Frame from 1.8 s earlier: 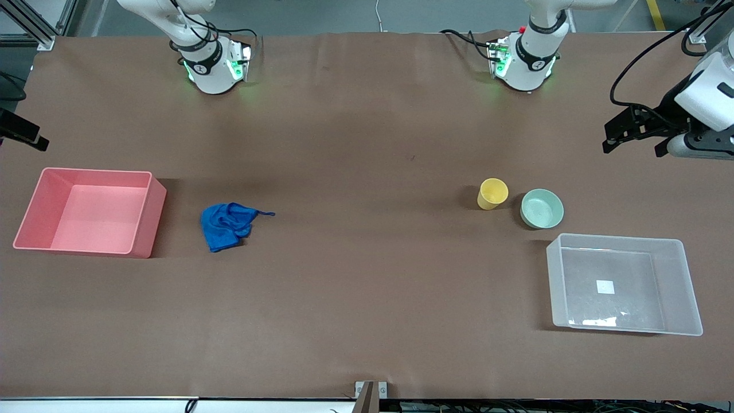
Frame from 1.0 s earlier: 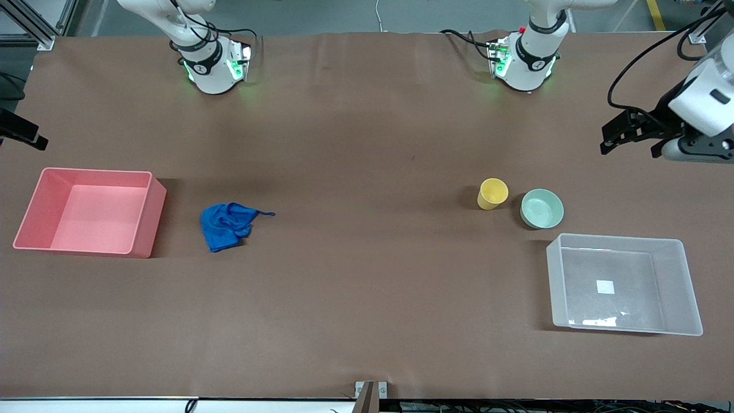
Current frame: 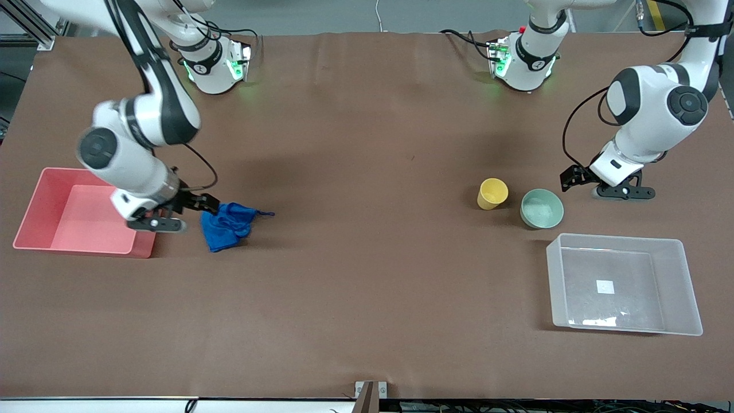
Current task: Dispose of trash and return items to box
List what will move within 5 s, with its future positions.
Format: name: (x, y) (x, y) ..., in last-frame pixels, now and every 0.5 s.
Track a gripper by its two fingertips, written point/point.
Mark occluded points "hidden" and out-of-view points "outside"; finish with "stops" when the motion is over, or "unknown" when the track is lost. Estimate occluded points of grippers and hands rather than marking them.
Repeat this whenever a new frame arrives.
blue cloth: (228, 226) (228, 226) (230, 225) (181, 218) (130, 211) (79, 204) (89, 207) (105, 210) (121, 214) stops
mint green bowl: (541, 209) (541, 209) (545, 205) (564, 226) (584, 247) (604, 268) (602, 271) (599, 273) stops
robot's left gripper: (564, 190)/(595, 191) (553, 201)/(581, 203) (556, 208)/(566, 209) (572, 200)/(573, 200) (625, 214)/(626, 214) (625, 272)/(627, 272) (617, 277)/(619, 278) (612, 278)/(615, 279) (621, 284)/(646, 287) (592, 248)/(629, 255) (513, 215)/(545, 223)
robot's right gripper: (182, 211)/(215, 212) (206, 223)/(235, 223) (214, 225)/(236, 224) (217, 223)/(224, 222) (163, 208)/(171, 209) (65, 199)/(73, 199) (103, 210)/(108, 209) (97, 213)/(117, 211) (44, 202)/(83, 206) (6, 149)/(51, 159) outside/(22, 134)

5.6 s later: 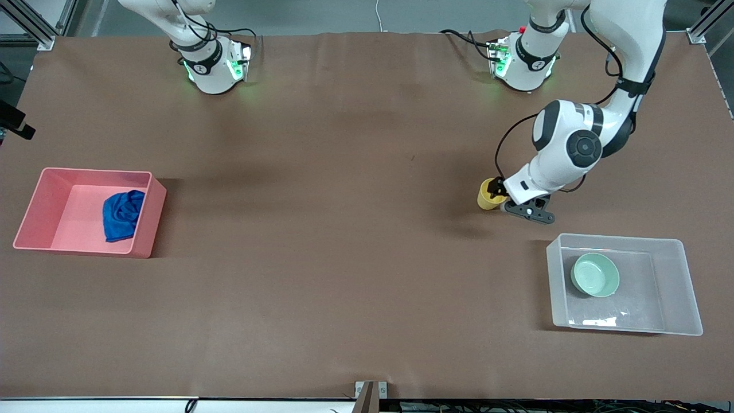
yellow cup: (492, 194) (491, 191) (519, 201) (558, 227) (589, 260) (599, 269) stops
robot's left gripper: (493, 197)/(521, 205) (498, 194)/(506, 196) (517, 195)/(518, 195) (611, 245)/(612, 245) (610, 272)/(611, 272) (612, 270)/(617, 270) (624, 273)/(658, 277) (605, 215)/(650, 221) (583, 167)/(630, 172) (598, 161)/(647, 164) (601, 157)/(649, 158)

